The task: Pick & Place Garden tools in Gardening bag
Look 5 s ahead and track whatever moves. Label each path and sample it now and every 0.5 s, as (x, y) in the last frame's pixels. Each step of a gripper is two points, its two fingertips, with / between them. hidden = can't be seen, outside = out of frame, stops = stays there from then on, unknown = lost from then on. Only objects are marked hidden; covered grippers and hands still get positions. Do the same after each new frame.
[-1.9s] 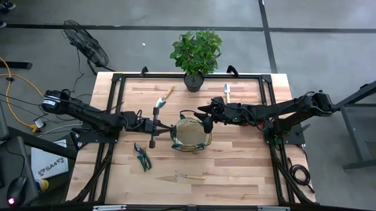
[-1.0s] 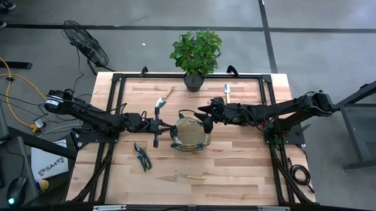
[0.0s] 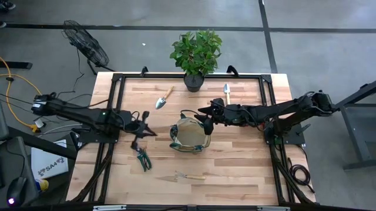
green-handled pruning shears: (142, 156) (142, 156) (142, 156) (142, 156) (142, 156) (143, 156) (146, 152) (149, 148) (151, 134) (153, 125) (159, 122)
robot's left gripper: (157, 136)/(157, 136) (147, 152)/(147, 152) (145, 154)/(141, 159) (149, 153)/(144, 158) (150, 154)/(145, 159) (150, 156)/(146, 159) (148, 157)/(146, 158) (152, 144)/(151, 146) (151, 124)/(151, 126) (146, 116)/(147, 118) (159, 111)/(160, 114)
robot's right gripper: (194, 116)/(198, 110) (195, 116)/(198, 111) (195, 118)/(198, 112) (195, 118)/(198, 112) (195, 118)/(198, 112) (195, 118)/(198, 112) (195, 118)/(198, 112) (195, 118)/(198, 112) (194, 119)/(197, 113) (185, 122)/(187, 115) (182, 123)/(183, 114)

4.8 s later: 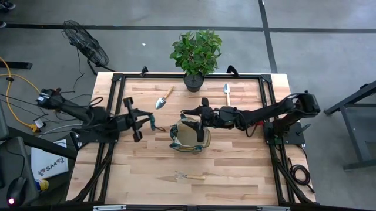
green-handled pruning shears: (155, 124) (165, 119) (176, 119) (184, 120) (188, 121) (188, 121) (188, 121) (187, 120) (204, 123) (208, 130) (209, 134)
robot's left gripper: (153, 114)/(154, 117) (166, 110)/(167, 112) (177, 112)/(177, 114) (185, 114)/(185, 116) (189, 115)/(189, 117) (189, 115)/(189, 118) (189, 114)/(189, 121) (185, 114)/(185, 121) (172, 115)/(171, 122) (166, 119)/(165, 125) (163, 120)/(163, 126)
robot's right gripper: (182, 122)/(184, 114) (182, 125)/(182, 116) (183, 125)/(183, 116) (183, 130)/(183, 120) (183, 130)/(183, 121) (183, 123)/(183, 121) (183, 123)/(183, 121) (183, 121)/(183, 120) (198, 122)/(199, 120) (209, 130)/(210, 129) (205, 135)/(206, 133)

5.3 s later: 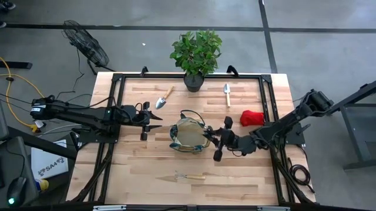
robot's left gripper: (163, 120)/(162, 125) (162, 120)/(162, 126) (158, 122)/(158, 127) (154, 124)/(153, 129) stops
robot's right gripper: (203, 134)/(204, 132) (199, 132)/(200, 130) (196, 133)/(197, 131) (197, 134)/(198, 133) (200, 136)/(201, 134) (202, 135)/(203, 133) (205, 134)/(206, 132) (208, 134)/(209, 132) (209, 134)/(209, 132) (211, 136)/(212, 135) (208, 133)/(209, 132)

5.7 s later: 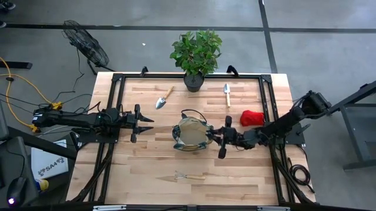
green-handled pruning shears: (209, 132) (209, 131) (209, 131) (209, 129) (210, 127) (210, 126) (210, 124) (210, 123) stops
robot's right gripper: (206, 134)/(206, 132) (204, 132)/(204, 131) (204, 132)/(204, 130) (204, 129)/(206, 125) (204, 129)/(207, 121) (204, 129)/(207, 120) (204, 127)/(208, 120) (206, 123)/(208, 120) (211, 116)/(212, 114) (219, 106)/(221, 105) (226, 101)/(229, 99)

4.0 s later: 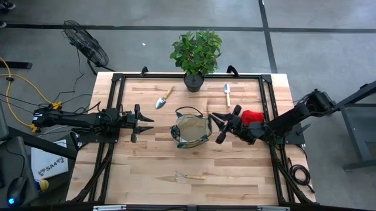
robot's right gripper: (211, 116)/(212, 114) (219, 106)/(221, 105) (226, 101)/(229, 99) (231, 96)/(240, 94) (231, 90)/(241, 88) (218, 102)/(225, 96) (215, 100)/(221, 96) (218, 100)/(222, 97) (228, 96)/(234, 94) (232, 104)/(238, 103) (227, 102)/(236, 101)

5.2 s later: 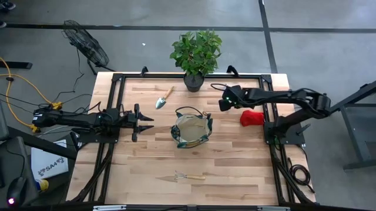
narrow trowel with wooden handle: (227, 95) (227, 95) (227, 95) (227, 95) (226, 97) (227, 100) (227, 102) (224, 104) (218, 104) (209, 111) (197, 113)
robot's right gripper: (227, 103)/(236, 101) (225, 103)/(233, 102) (226, 103)/(233, 102) (228, 103)/(232, 102) (228, 106)/(230, 106) (233, 111)/(235, 111) (233, 115)/(235, 114) (230, 118)/(232, 118) (225, 119)/(226, 118) (219, 117)/(220, 114) (211, 106)/(211, 104)

